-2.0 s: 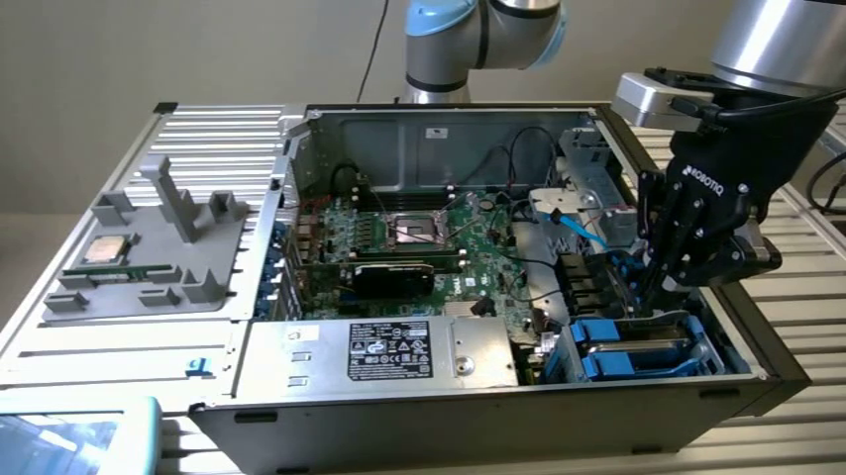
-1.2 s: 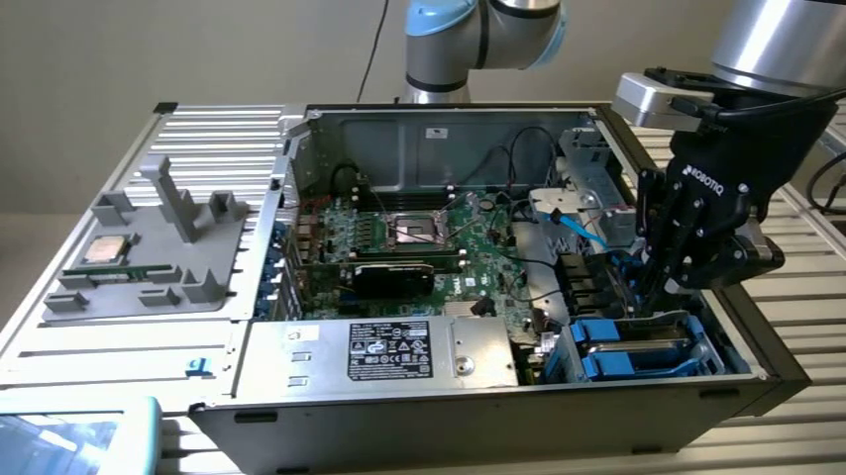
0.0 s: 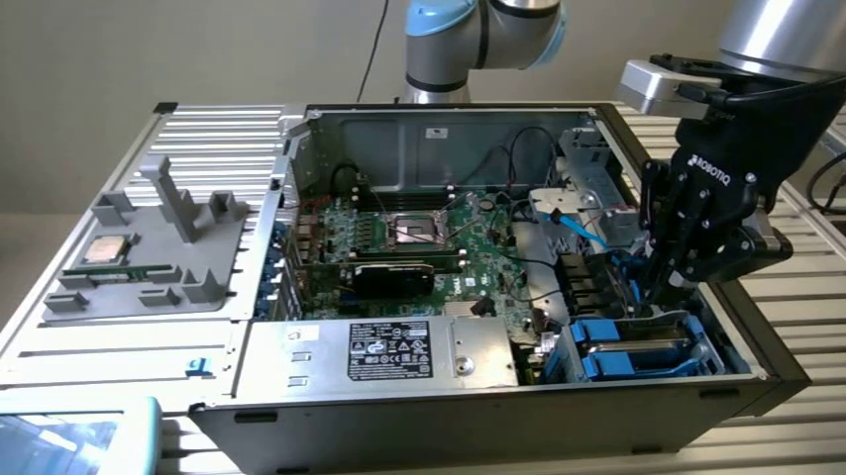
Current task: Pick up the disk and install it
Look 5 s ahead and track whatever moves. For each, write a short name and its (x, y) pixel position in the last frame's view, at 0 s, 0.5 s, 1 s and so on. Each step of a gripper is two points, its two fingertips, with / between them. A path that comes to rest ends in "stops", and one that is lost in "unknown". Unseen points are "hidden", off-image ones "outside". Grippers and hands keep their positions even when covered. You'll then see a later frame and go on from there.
gripper: (653, 286)/(663, 298) (654, 286)/(664, 298) (656, 285)/(666, 298) (656, 286)/(666, 298) (659, 289)/(663, 294) (659, 289)/(663, 294) (659, 289)/(663, 294) (654, 292)/(658, 297) (648, 295)/(652, 300) (647, 300)/(651, 305) (646, 304)/(650, 309)

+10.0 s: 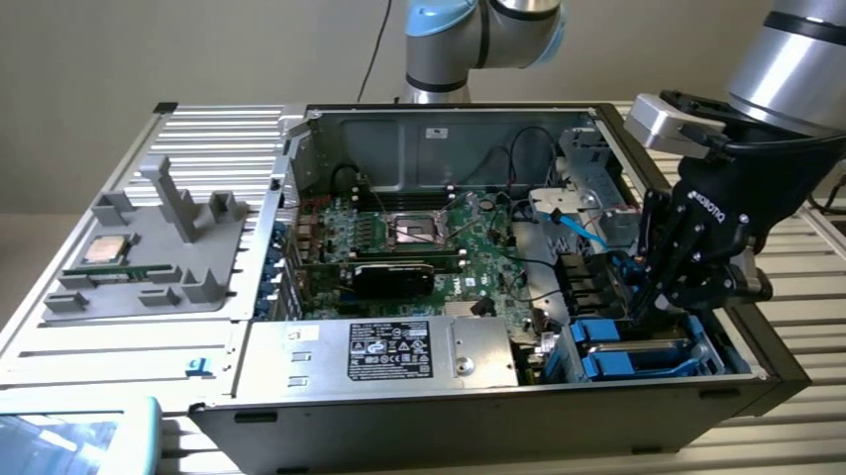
gripper: (645, 312)/(648, 317) (644, 312)/(648, 317) (644, 312)/(647, 317) (644, 312)/(647, 318) (645, 313)/(648, 318) (645, 313)/(648, 318) (644, 314)/(647, 319) (644, 314)/(647, 320) (643, 310)/(650, 322) (648, 304)/(655, 316) (662, 289)/(670, 301)

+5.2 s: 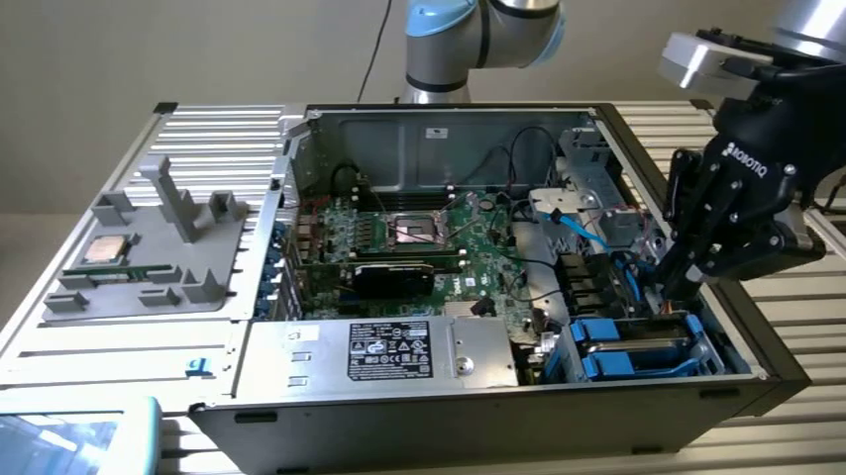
gripper: (667, 282)/(676, 295) (679, 265)/(688, 277) (673, 254)/(682, 265) (662, 248)/(670, 259) (652, 247)/(660, 258) (650, 247)/(658, 258) (650, 247)/(658, 258) (649, 249)/(657, 260) (646, 252)/(653, 263) (642, 257)/(650, 268) (641, 259)/(648, 270)

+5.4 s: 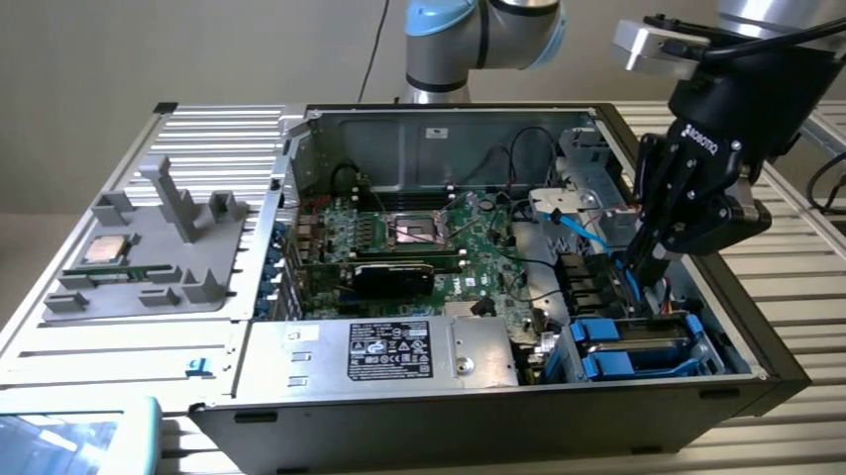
gripper: (640, 262)/(647, 273) (638, 264)/(645, 275) (637, 265)/(645, 276) (638, 266)/(644, 276) (639, 269)/(642, 273) (639, 269)/(642, 273) (639, 269)/(642, 273) (638, 269)/(641, 273) (621, 270)/(623, 274) (610, 270)/(612, 275) (610, 270)/(612, 275)

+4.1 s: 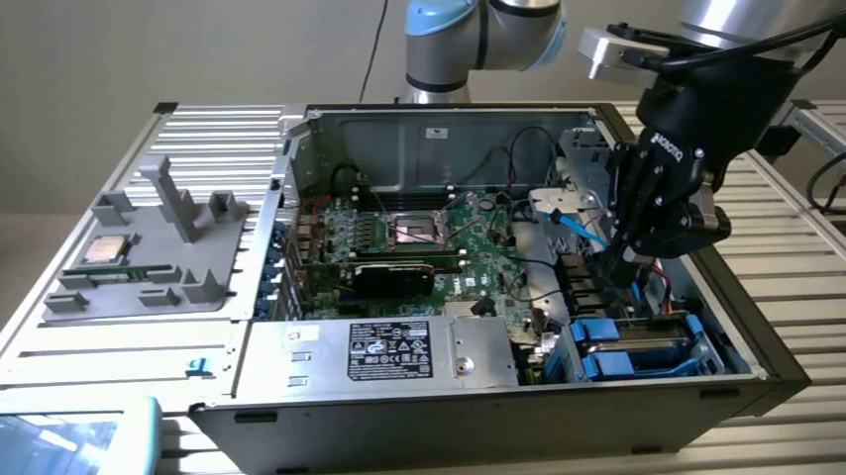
gripper: (617, 270)/(619, 275) (610, 270)/(612, 275) (610, 270)/(613, 274) (616, 268)/(618, 273) (622, 265)/(625, 269) (627, 267)/(629, 272) (635, 278)/(638, 283) stops

